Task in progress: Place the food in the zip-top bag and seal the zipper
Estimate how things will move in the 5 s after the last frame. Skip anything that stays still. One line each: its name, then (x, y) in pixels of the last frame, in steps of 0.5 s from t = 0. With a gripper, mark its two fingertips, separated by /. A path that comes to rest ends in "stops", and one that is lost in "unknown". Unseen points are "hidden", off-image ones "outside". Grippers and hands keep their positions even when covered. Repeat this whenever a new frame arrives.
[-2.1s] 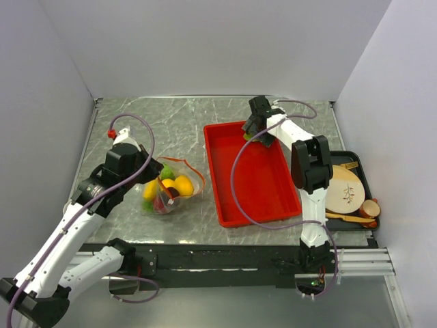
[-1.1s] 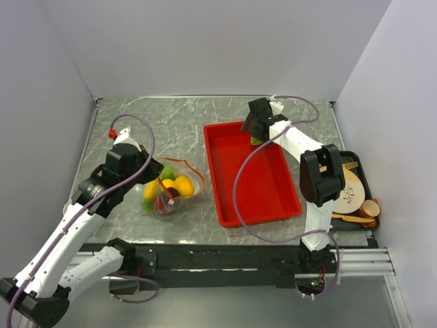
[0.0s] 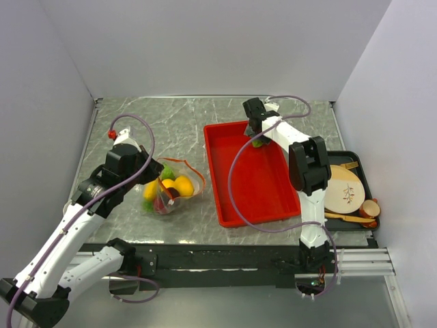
green star fruit: (258, 141) hidden (234, 151) (227, 149) (228, 148) (231, 148) (231, 149) (227, 154) (208, 175) (191, 188) (181, 183)
robot's right gripper: (253, 136)/(266, 141) (254, 149)/(262, 152) (236, 152)/(249, 153) (232, 158)/(250, 159) (221, 145)/(238, 143) (225, 152)/(238, 150) (226, 154)/(237, 153) (225, 149)/(237, 148) (206, 184)/(215, 178) (186, 195)/(196, 189) (179, 193)/(189, 187)

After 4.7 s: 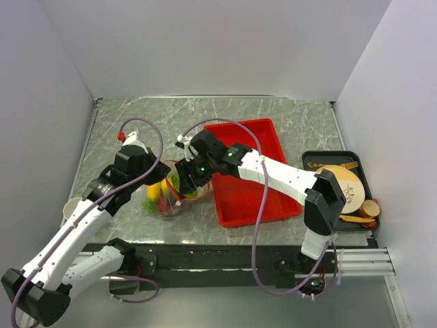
green star fruit: (183, 184) (179, 182) (169, 185) (163, 187) (163, 187) (166, 189) (170, 188) (173, 186) (176, 182) (178, 180) (180, 179)
clear zip-top bag with orange zipper: (175, 188) (174, 188) (173, 187) (172, 187) (173, 187) (176, 187) (179, 186) (181, 184) (185, 181) (186, 179) (187, 178)
robot's left gripper: (169, 168)/(169, 168) (169, 168)/(169, 168) (166, 167)/(166, 167) (165, 167)/(165, 167) (166, 168)/(166, 168) (176, 179)/(179, 179) (167, 183)/(183, 177) (170, 203)/(181, 194) (179, 210)/(191, 202) (184, 204)/(200, 200) (185, 202)/(198, 199)
robot's right gripper: (181, 193)/(190, 186) (176, 190)/(187, 183) (169, 180)/(185, 173) (195, 162)/(215, 157) (188, 175)/(203, 170) (195, 159)/(195, 159) (200, 159)/(200, 159) (201, 156)/(201, 156) (205, 152)/(205, 152) (204, 151)/(204, 151) (204, 147)/(204, 147)

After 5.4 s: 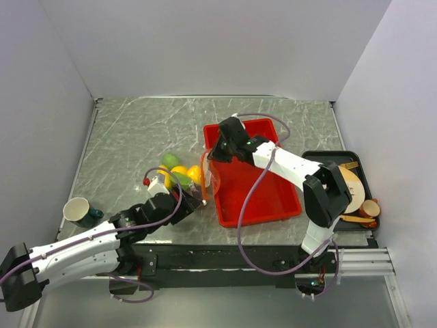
robot's left gripper: (188, 210)/(200, 201) (188, 213)/(196, 201) (190, 211)/(196, 200) (189, 204)/(191, 201) (189, 202)/(189, 201) (189, 201)/(189, 201) (191, 196)/(191, 196) (193, 194)/(193, 194) stops
robot's right gripper: (209, 157)/(209, 157) (211, 159)/(211, 159) (212, 160)/(212, 160) (213, 161)/(213, 161) (212, 158)/(212, 158) (209, 153)/(209, 154) (225, 148)/(238, 154) (208, 198)/(216, 202) (198, 204)/(204, 207) (198, 204)/(203, 206) (199, 199)/(204, 202)

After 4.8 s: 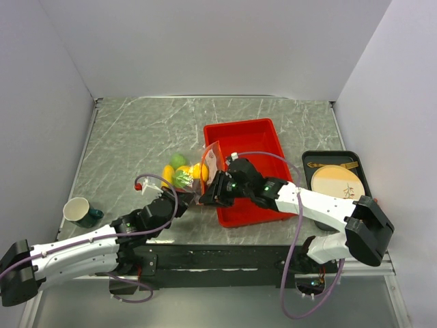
robot's left gripper: (194, 193)/(194, 193) (195, 194)/(195, 194) (195, 194)/(195, 194) (195, 194)/(195, 194) (195, 194)/(195, 194) (196, 198)/(198, 194) (196, 200)/(199, 195) (197, 196)/(198, 194) (197, 195)/(197, 195) (194, 199)/(194, 199) (194, 204)/(196, 198)
robot's right gripper: (199, 200)/(204, 203) (201, 198)/(204, 200) (200, 198)/(204, 200) (199, 200)/(203, 202) (201, 201)/(201, 201) (202, 200)/(202, 200) (202, 196)/(202, 196) (202, 197)/(203, 198) (203, 197)/(203, 198) (202, 195)/(203, 196) (204, 193)/(205, 193)

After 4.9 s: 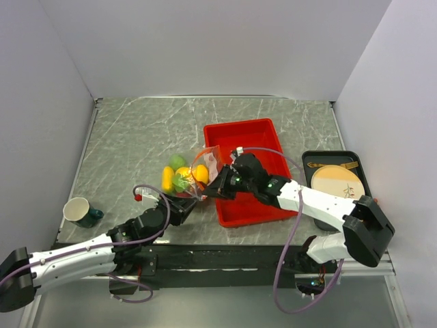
green star fruit: (180, 182) (180, 183) (181, 185) (181, 187) (182, 188) (181, 187) (180, 187) (182, 189) (183, 191) stops
clear zip-top bag with orange zipper: (190, 178) (192, 179) (193, 181) (193, 182) (193, 182) (193, 182) (193, 182) (193, 184) stops
robot's left gripper: (194, 203)/(196, 198) (194, 206)/(197, 198) (195, 206)/(197, 198) (197, 209)/(199, 201) (200, 206)/(200, 203) (200, 204)/(200, 204) (200, 205)/(200, 205) (204, 208)/(204, 208) (203, 211)/(205, 207) (206, 214)/(209, 210) (206, 215)/(209, 211)
robot's right gripper: (204, 193)/(204, 193) (202, 201)/(202, 202) (204, 206)/(204, 207) (203, 205)/(203, 205) (203, 205)/(204, 205) (205, 208)/(205, 208) (205, 204)/(206, 204) (210, 203)/(210, 203) (210, 206)/(211, 206) (213, 210)/(214, 211) (212, 212)/(213, 213)

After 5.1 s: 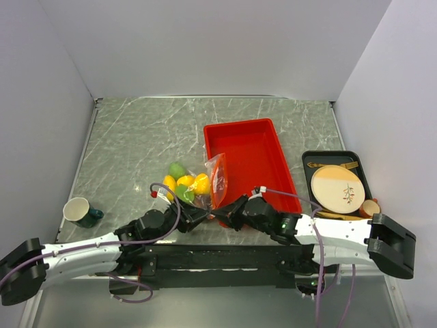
clear zip-top bag with orange zipper: (195, 187) (195, 187) (193, 184) (191, 182) (189, 180) (190, 181) (191, 181) (192, 180) (192, 180) (193, 180) (193, 183)
robot's left gripper: (207, 215)/(209, 211) (204, 216)/(208, 212) (197, 203)/(207, 205) (207, 211)/(218, 216) (202, 212)/(212, 215) (193, 212)/(200, 213) (168, 190)/(175, 188) (197, 185)/(203, 185) (204, 207)/(206, 204) (209, 211)/(213, 206) (208, 205)/(211, 200)
robot's right gripper: (212, 212)/(212, 213) (217, 210)/(218, 210) (219, 193)/(219, 194) (214, 193)/(214, 194) (212, 193)/(213, 194) (211, 197)/(211, 197) (214, 198)/(214, 198) (216, 196)/(216, 197) (214, 195)/(215, 195) (214, 195)/(215, 196) (214, 203)/(214, 203)

